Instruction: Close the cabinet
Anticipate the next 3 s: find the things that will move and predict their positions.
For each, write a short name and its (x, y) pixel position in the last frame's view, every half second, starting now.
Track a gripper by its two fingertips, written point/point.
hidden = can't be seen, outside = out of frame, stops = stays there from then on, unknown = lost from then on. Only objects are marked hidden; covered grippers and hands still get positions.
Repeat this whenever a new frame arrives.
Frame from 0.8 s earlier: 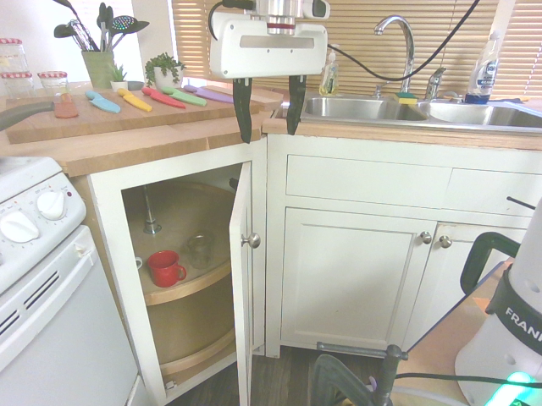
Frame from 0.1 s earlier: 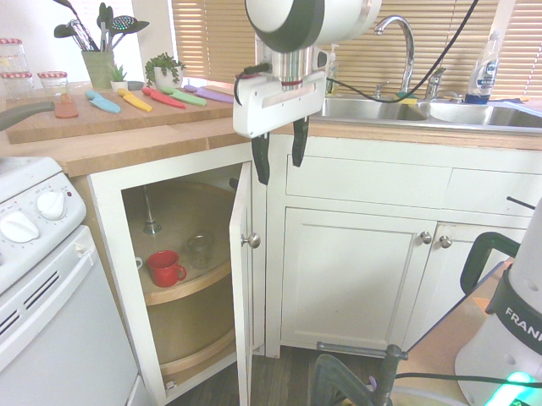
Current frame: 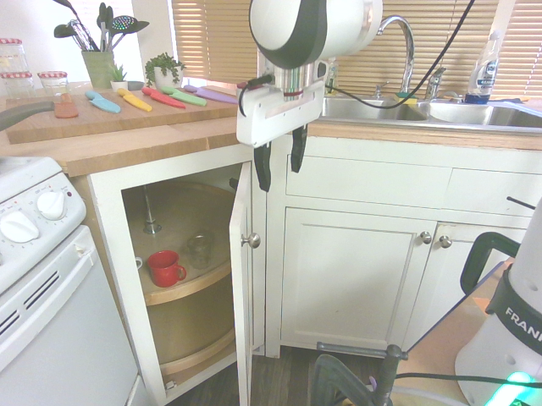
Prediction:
white cabinet door with silver knob: (242, 286) (242, 286) (242, 286) (242, 286) (242, 286) (232, 287) (219, 289)
robot gripper: (266, 192)/(295, 173) (258, 208)/(283, 187) (252, 220)/(274, 200) (255, 217)/(269, 205) (258, 215)/(265, 210) (237, 212)/(242, 208) (209, 208)/(214, 205)

